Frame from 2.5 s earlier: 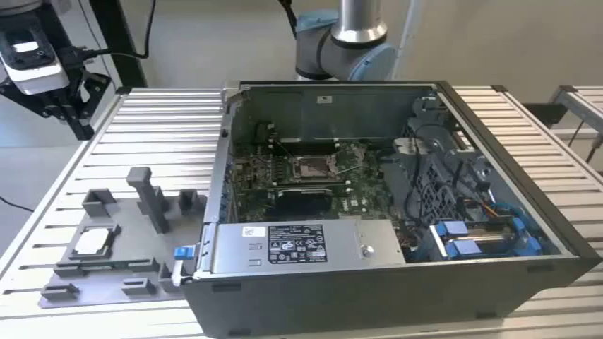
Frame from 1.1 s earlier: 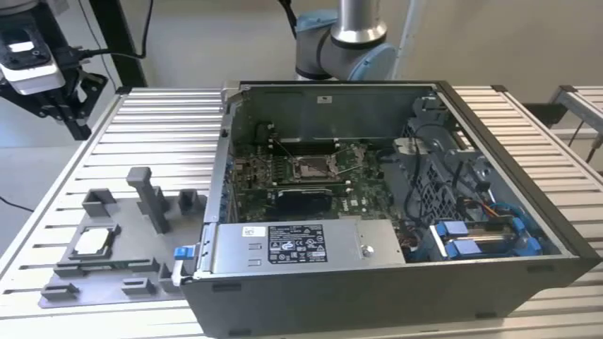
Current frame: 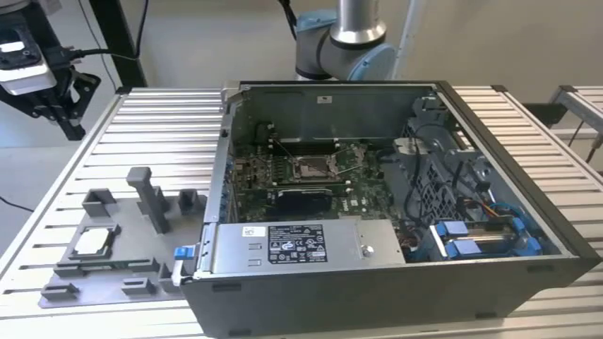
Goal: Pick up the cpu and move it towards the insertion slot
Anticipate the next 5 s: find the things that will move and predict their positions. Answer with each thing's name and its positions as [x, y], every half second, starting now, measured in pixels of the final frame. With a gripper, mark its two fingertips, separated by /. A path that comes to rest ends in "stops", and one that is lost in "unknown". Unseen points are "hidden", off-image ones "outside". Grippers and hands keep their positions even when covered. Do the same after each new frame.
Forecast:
black robot gripper: [74, 139]/[80, 138] [71, 141]/[77, 140] [68, 144]/[75, 143] [66, 148]/[73, 147] [63, 151]/[70, 150] [61, 155]/[68, 154] [58, 159]/[65, 158] [52, 160]/[68, 159] [41, 159]/[77, 157] stops

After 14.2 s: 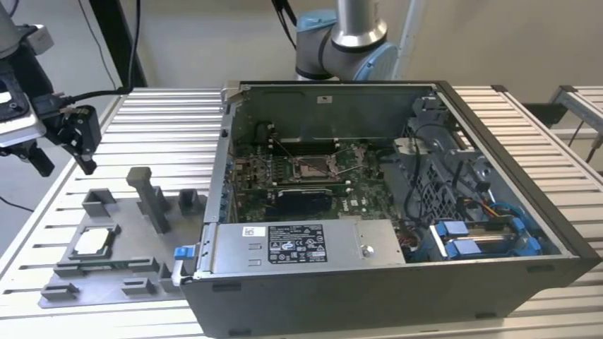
black robot gripper: [49, 175]/[89, 173] [49, 176]/[89, 174] [49, 176]/[89, 175] [50, 177]/[89, 175] [50, 178]/[89, 176] [50, 179]/[90, 178] [51, 181]/[90, 179] [51, 182]/[90, 180] [52, 183]/[90, 181] stops

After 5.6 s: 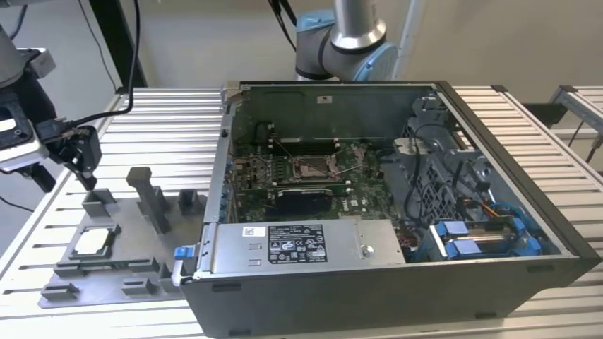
black robot gripper: [50, 191]/[89, 189] [50, 193]/[89, 191] [52, 195]/[90, 193] [53, 197]/[91, 195] [54, 198]/[92, 196] [54, 199]/[93, 197] [55, 201]/[94, 199] [56, 204]/[95, 202] [58, 207]/[96, 205] [59, 211]/[97, 209] [61, 215]/[98, 213]

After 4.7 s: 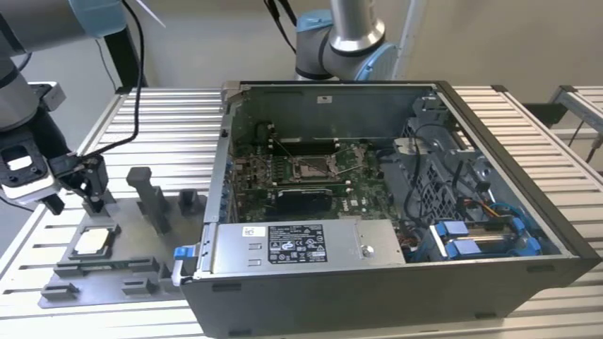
black robot gripper: [59, 213]/[97, 211] [62, 217]/[99, 215] [65, 221]/[101, 219] [68, 224]/[104, 222] [69, 228]/[105, 226] [71, 232]/[107, 230] [71, 235]/[107, 233] [71, 239]/[107, 237] [72, 242]/[107, 241] stops

